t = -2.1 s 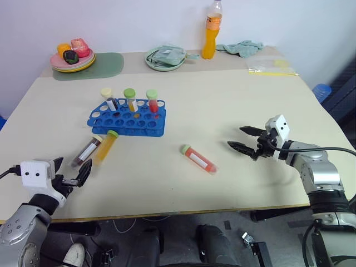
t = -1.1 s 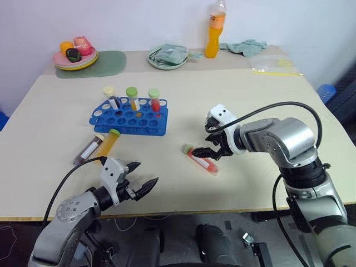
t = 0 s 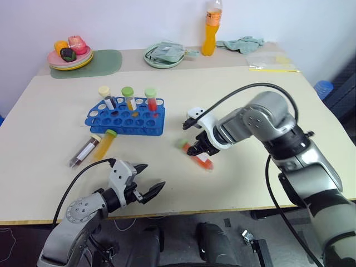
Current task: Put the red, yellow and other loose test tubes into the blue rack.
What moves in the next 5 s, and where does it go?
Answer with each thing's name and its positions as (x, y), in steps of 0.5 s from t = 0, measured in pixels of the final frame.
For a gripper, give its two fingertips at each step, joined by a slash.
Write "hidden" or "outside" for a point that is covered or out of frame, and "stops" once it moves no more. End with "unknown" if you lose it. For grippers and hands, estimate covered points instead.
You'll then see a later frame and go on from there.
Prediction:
red test tube with green cap: (196, 155) (142, 96) (144, 107) (141, 108) (142, 110) (146, 117) (142, 117) (144, 116) (144, 116) (148, 115) (155, 115)
yellow test tube with green cap: (103, 146) (102, 147) (101, 147) (98, 148) (100, 147) (100, 147) (97, 150) (98, 149) (98, 149) (93, 127) (92, 103)
brown test tube with cream cap: (85, 151) (83, 151) (82, 152) (80, 153) (82, 152) (81, 152) (78, 155) (80, 154) (78, 152) (82, 150) hidden
left gripper: (148, 165)/(165, 182) (111, 149)/(135, 155) (110, 146)/(134, 153) (112, 147)/(136, 155) (116, 147)/(139, 155) (111, 141)/(135, 147) (83, 139)/(103, 140) (90, 143)/(107, 146) (95, 147)/(117, 151) (87, 126)/(105, 128) (86, 104)/(100, 103)
right gripper: (187, 153)/(196, 140) (134, 91)/(145, 86) (137, 103)/(147, 99) (134, 105)/(144, 100) (136, 107)/(146, 102) (130, 103)/(149, 88) (163, 153)/(169, 129) (162, 166)/(167, 141) (161, 169)/(165, 144) (160, 167)/(167, 142) (159, 162)/(167, 140)

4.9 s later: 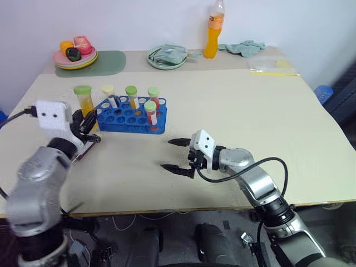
red test tube with green cap: (151, 115) (151, 115) (150, 115) (150, 115) (151, 115) (148, 116) (145, 117) (142, 117) (142, 117) (149, 116) (147, 116)
yellow test tube with green cap: (88, 110) (114, 102) (128, 102) (127, 105) (128, 108) (126, 113) (122, 116) (119, 116) (119, 116) (126, 115) (124, 115)
brown test tube with cream cap: (86, 148) (85, 147) (85, 147) (85, 147) (85, 147) hidden (80, 150) (79, 150) (71, 141) (44, 95) (95, 98)
left gripper: (81, 109)/(96, 110) (107, 101)/(121, 101) (120, 101)/(134, 101) (119, 105)/(133, 104) (120, 108)/(133, 107) (93, 100)/(116, 97) (61, 111)/(89, 115) (63, 133)/(85, 146) (63, 133)/(76, 144) (38, 97)/(53, 97) (88, 98)/(101, 97)
right gripper: (160, 165)/(168, 141) (159, 157)/(169, 137) (159, 156)/(170, 136) (160, 156)/(171, 137) (160, 157)/(171, 137) (161, 157)/(171, 138) (158, 157)/(169, 137) (157, 157)/(167, 137) (157, 158)/(167, 138) (154, 166)/(160, 142) (154, 162)/(162, 140)

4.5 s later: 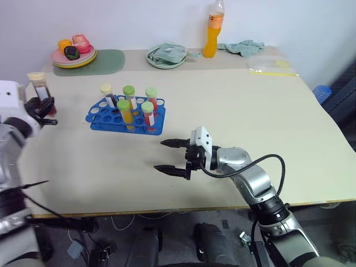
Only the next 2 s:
brown test tube with cream cap: (44, 95) (95, 98) (101, 105) (100, 110) (100, 113)
left gripper: (38, 97)/(53, 97) (88, 98)/(101, 97) (93, 105)/(106, 105) (83, 107)/(106, 106) (63, 112)/(95, 113)
right gripper: (154, 166)/(160, 142) (154, 162)/(162, 140) (154, 160)/(163, 139) (157, 157)/(166, 136) (166, 154)/(174, 131)

